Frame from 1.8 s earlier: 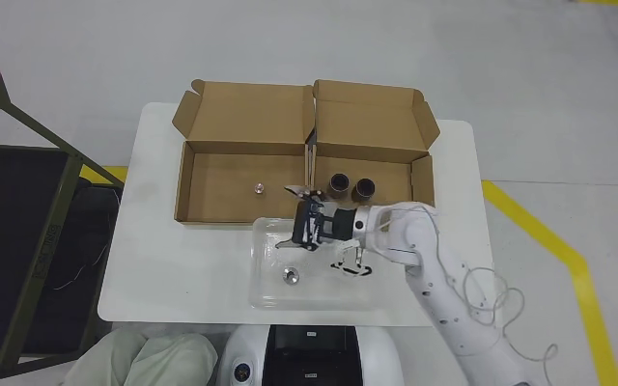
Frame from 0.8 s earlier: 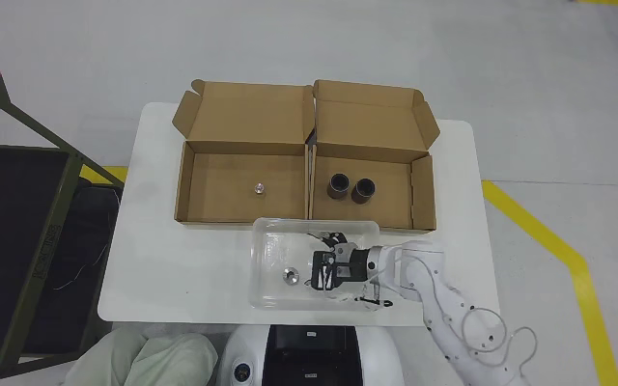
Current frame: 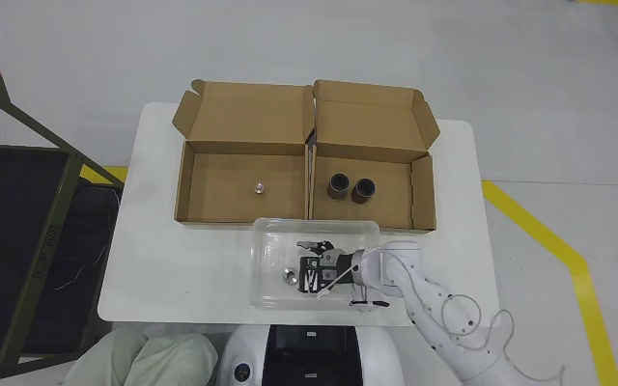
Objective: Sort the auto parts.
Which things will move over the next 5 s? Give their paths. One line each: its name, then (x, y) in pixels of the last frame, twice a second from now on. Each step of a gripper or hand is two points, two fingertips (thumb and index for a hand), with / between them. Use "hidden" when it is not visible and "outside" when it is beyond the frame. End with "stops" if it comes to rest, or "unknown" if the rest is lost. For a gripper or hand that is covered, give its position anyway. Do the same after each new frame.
silver metal cylinder: (291, 276) (291, 276) (291, 275) (291, 272) (294, 264) (300, 248) (314, 225) (342, 199) (370, 184) (384, 181) (372, 184)
robot's right gripper: (301, 293)/(302, 239) (294, 295)/(293, 247) (289, 292)/(287, 257) (286, 279)/(286, 265) (290, 271)/(290, 256) (294, 255)/(296, 240) (308, 235)/(312, 218) (337, 207)/(344, 188) (371, 191)/(379, 171) (383, 191)/(391, 171) (367, 193)/(375, 173)

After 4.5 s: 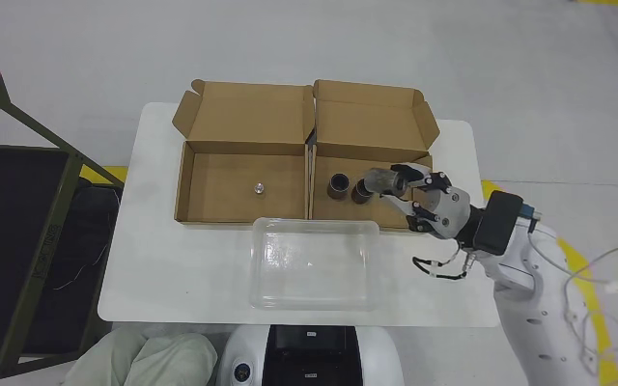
silver metal cylinder: (384, 181) (372, 184) (341, 184) (311, 186) (294, 183) (284, 184) (281, 186) (279, 188) stops
robot's right gripper: (383, 191)/(391, 171) (367, 193)/(375, 173) (336, 191)/(343, 174) (303, 193)/(308, 177) (283, 190)/(288, 177) (276, 188)/(281, 176) (272, 189)/(277, 178) (272, 188)/(277, 177) (270, 190)/(276, 177) (265, 202)/(279, 169) (260, 196)/(275, 157)

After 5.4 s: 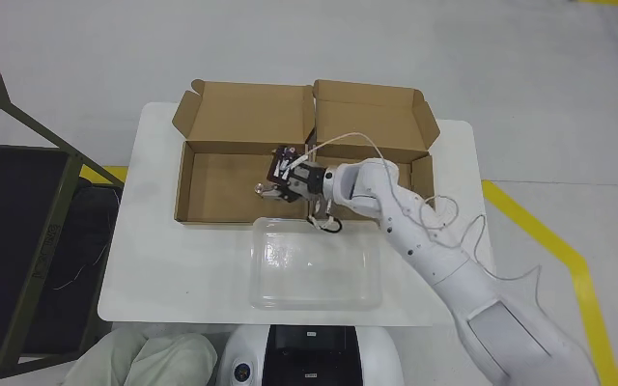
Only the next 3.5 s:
robot's right gripper: (262, 198)/(278, 152) (290, 207)/(314, 152) (331, 206)/(362, 153) (367, 213)/(404, 161) (406, 221)/(451, 169) (427, 225)/(477, 175) (435, 228)/(487, 179) (435, 228)/(487, 179)

